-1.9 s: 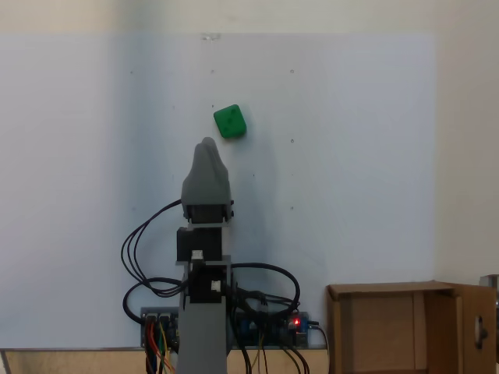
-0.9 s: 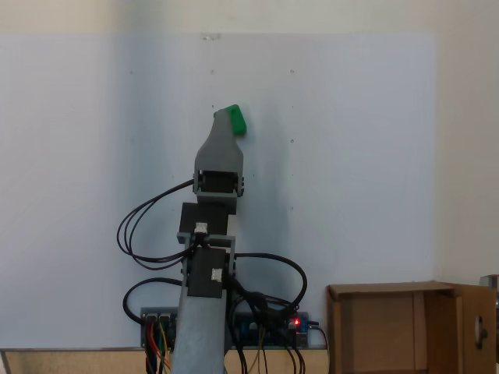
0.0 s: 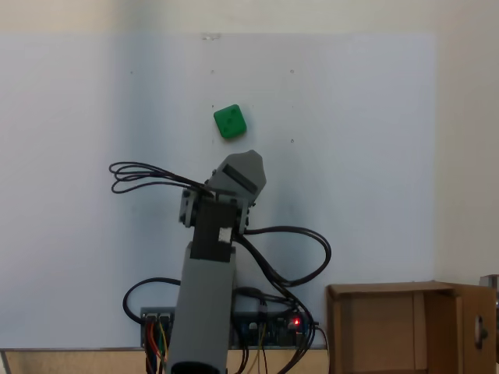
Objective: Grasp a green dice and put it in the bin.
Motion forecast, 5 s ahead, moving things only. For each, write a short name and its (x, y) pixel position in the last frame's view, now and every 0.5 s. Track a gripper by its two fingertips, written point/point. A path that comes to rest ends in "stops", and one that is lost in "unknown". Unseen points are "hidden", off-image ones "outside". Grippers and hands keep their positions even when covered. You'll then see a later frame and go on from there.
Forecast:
gripper: (248, 159)/(221, 191) (254, 150)/(221, 177) (257, 143)/(221, 166) (258, 128)/(222, 148) (249, 111)/(214, 134) (250, 112)/(216, 133) (250, 114)/(216, 134) (254, 115)/(221, 134) (252, 114)/(221, 132) (245, 119)/(222, 132) (243, 124)/(226, 132)

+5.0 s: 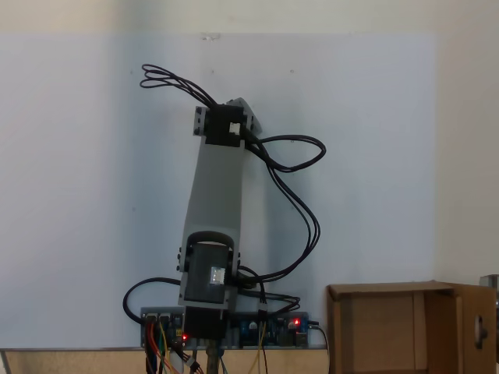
green dice: hidden (252, 114) (284, 130) (356, 161) (432, 247) (457, 284) (432, 318) (407, 338) (412, 327) (396, 312) (389, 310)
gripper: (243, 124)/(226, 132) (265, 113)/(246, 120) (304, 125)/(283, 132) (372, 138)/(349, 140) (457, 244)/(431, 238) (497, 300)/(469, 289) (456, 335)/(429, 326) (431, 356)/(407, 347) (421, 348)/(387, 340) outside/(446, 329) outside/(479, 229)

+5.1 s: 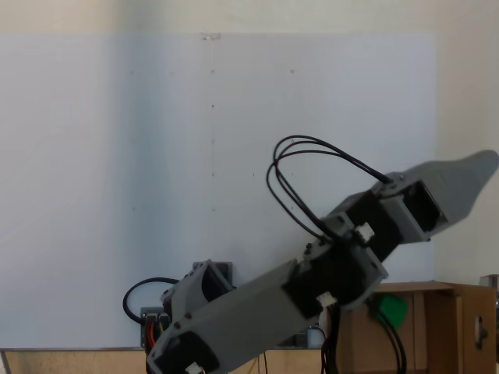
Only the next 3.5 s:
gripper: outside/(454, 178) outside/(280, 36) (212, 37)/(209, 72) (204, 64)/(203, 84) (204, 94)/(202, 103) (208, 113)/(206, 123) (208, 115)/(206, 123) (208, 117)/(206, 126)

